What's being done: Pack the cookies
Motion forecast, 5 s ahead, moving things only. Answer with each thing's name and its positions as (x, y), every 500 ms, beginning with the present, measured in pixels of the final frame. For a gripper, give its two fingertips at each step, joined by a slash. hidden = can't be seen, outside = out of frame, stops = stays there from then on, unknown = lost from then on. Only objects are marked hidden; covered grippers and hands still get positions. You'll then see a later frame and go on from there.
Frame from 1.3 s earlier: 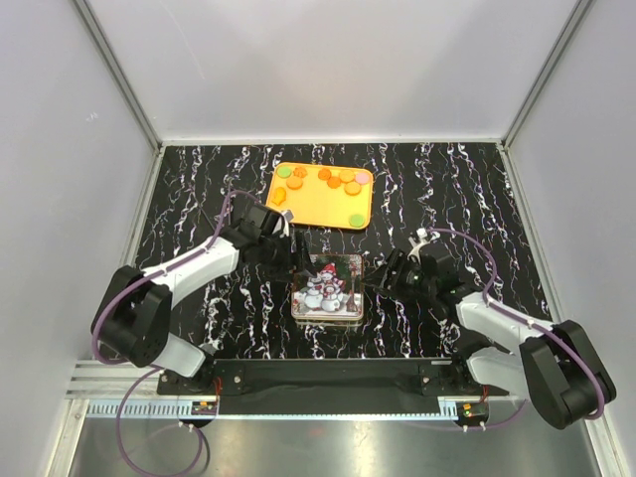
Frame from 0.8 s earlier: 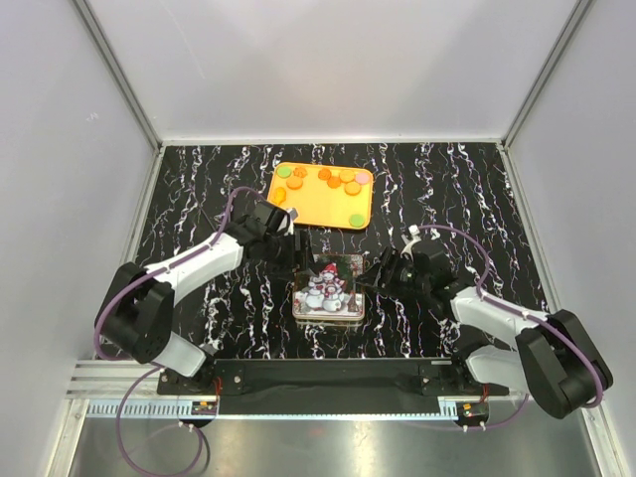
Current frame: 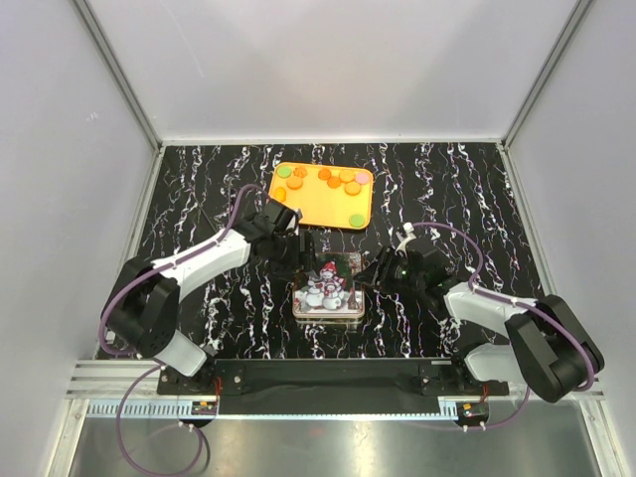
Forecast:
left gripper: (318, 275)/(297, 278) (318, 275)/(297, 278) (320, 275)/(298, 278) (321, 272)/(299, 274) (319, 266)/(297, 266) (320, 263)/(297, 266) stops
right gripper: (353, 278)/(367, 287) (352, 276)/(367, 286) (353, 275)/(368, 285) (352, 265)/(370, 275) (351, 260)/(369, 270) (349, 256)/(366, 266) (350, 253)/(366, 264) (351, 272)/(365, 281) (353, 265)/(369, 275) stops

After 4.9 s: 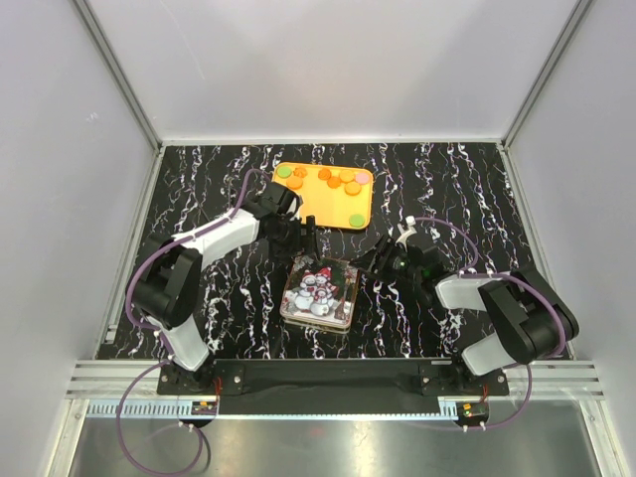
snowman cookie tin: (321, 293) (319, 292) (318, 292) (319, 292) (321, 292) (323, 292) (323, 292) (323, 292) (322, 291) (324, 288) (329, 280)
left gripper: (318, 259)/(294, 262) (318, 260)/(294, 262) (319, 260)/(295, 262) (319, 260)/(295, 262) (319, 257)/(294, 259) (315, 261)/(289, 265) (310, 284)/(286, 286) (314, 292)/(287, 294) (315, 292)/(289, 295) (317, 288)/(290, 291) (318, 278)/(293, 282)
right gripper: (349, 263)/(365, 273) (349, 262)/(364, 272) (349, 262)/(364, 272) (349, 259)/(364, 269) (348, 255)/(364, 265) (350, 264)/(368, 275) (350, 297)/(371, 307) (342, 316)/(363, 325) (340, 315)/(361, 324) (342, 309)/(363, 318) (350, 295)/(369, 303)

